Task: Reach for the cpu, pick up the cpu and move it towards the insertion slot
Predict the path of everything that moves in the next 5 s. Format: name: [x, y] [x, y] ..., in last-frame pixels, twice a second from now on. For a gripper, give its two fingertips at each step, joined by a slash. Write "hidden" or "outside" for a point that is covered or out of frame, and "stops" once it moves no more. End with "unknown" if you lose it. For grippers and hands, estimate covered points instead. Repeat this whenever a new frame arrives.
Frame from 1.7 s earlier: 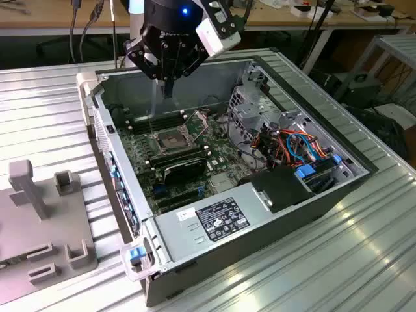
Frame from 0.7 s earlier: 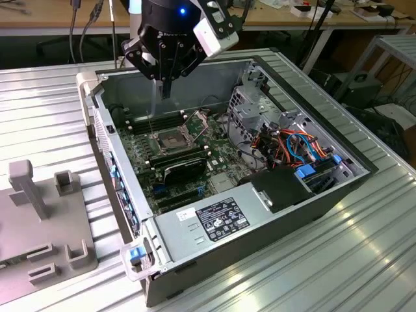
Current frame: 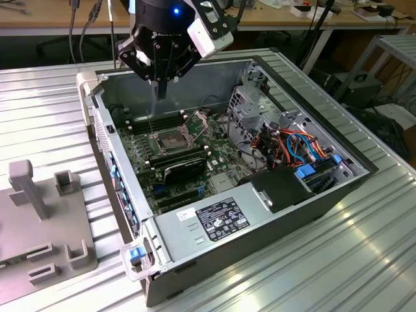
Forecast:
gripper: [159, 95]/[159, 95] [158, 96]/[157, 96] [156, 96]/[156, 96] [155, 96]/[155, 96] [154, 96]/[153, 96] [152, 96]/[152, 97] [151, 97]/[150, 97] [149, 97]/[149, 97] [147, 97]/[147, 97] [145, 98]/[144, 98] [143, 98]/[143, 98]

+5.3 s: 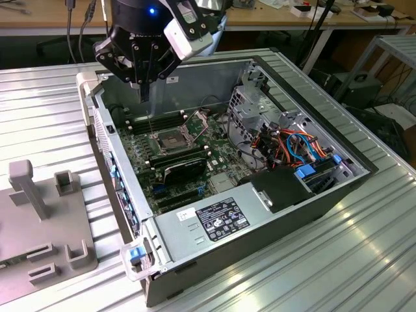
gripper: [143, 98]/[142, 98] [141, 98]/[141, 98] [140, 98]/[139, 98] [138, 99]/[138, 99] [137, 99]/[137, 99] [136, 99]/[135, 99] [134, 99]/[133, 99] [132, 100]/[132, 100] [130, 100]/[130, 100] stops

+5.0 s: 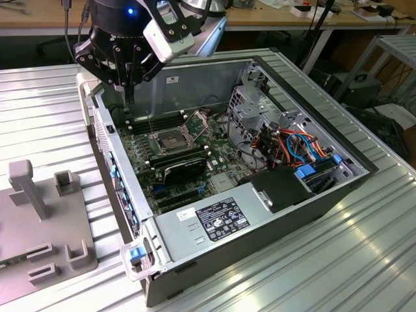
gripper: [128, 100]/[127, 100] [126, 101]/[125, 101] [124, 101]/[124, 101] [123, 101]/[123, 101] [122, 101]/[121, 101] [120, 101]/[120, 102] [119, 102]/[119, 102] [118, 102]/[118, 102] [117, 102]/[117, 102] stops

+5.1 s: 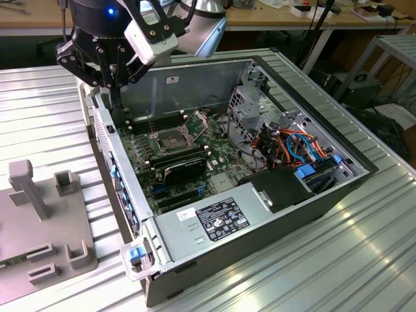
gripper: [115, 102]/[114, 102] [114, 102]/[113, 103] [113, 103]/[112, 103] [111, 103]/[111, 103] [110, 103]/[110, 103] [109, 103]/[109, 103] [108, 103]/[108, 103] [107, 104]/[107, 104] [106, 104]/[106, 104] stops

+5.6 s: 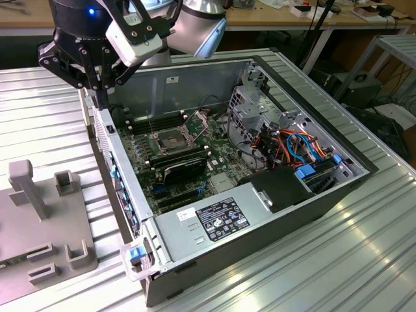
gripper: [102, 104]/[102, 104] [101, 105]/[101, 105] [100, 105]/[100, 105] [99, 105]/[98, 105] [97, 105]/[97, 105] [95, 106]/[95, 106] [93, 106]/[93, 106] [91, 106]/[91, 106] [90, 106]/[89, 106] [88, 107]/[88, 107] [86, 107]/[86, 107]

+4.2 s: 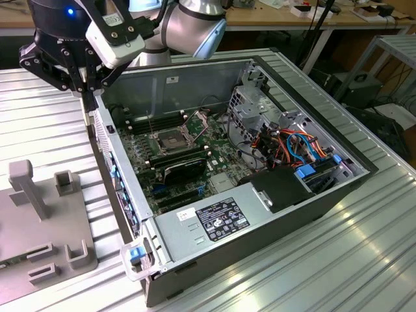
gripper: [89, 106]/[89, 106] [87, 107]/[87, 107] [86, 107]/[85, 107] [84, 107]/[84, 107] [82, 107]/[82, 107] [81, 108]/[80, 108] [79, 108]/[78, 108] [77, 108]/[77, 108] [75, 108]/[75, 109] stops

